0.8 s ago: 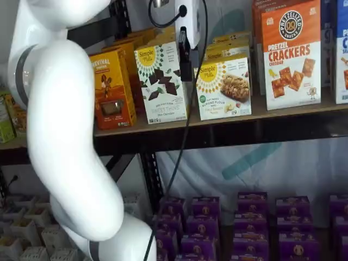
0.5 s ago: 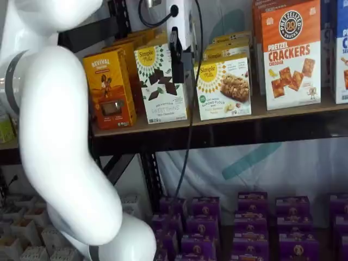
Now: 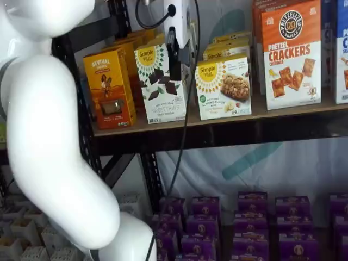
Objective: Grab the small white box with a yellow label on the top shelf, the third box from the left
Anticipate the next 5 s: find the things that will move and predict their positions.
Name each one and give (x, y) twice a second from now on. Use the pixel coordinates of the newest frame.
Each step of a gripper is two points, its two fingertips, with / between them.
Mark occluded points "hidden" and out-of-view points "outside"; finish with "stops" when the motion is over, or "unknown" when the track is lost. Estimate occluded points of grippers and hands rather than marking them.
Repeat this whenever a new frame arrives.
gripper: (176, 79)/(184, 63) (192, 69)/(199, 52) (199, 69)/(205, 54) (206, 76)/(211, 59) (207, 78)/(211, 63) (209, 80)/(213, 67) (209, 81)/(213, 70) (209, 81)/(212, 72) (209, 80)/(212, 74) stops

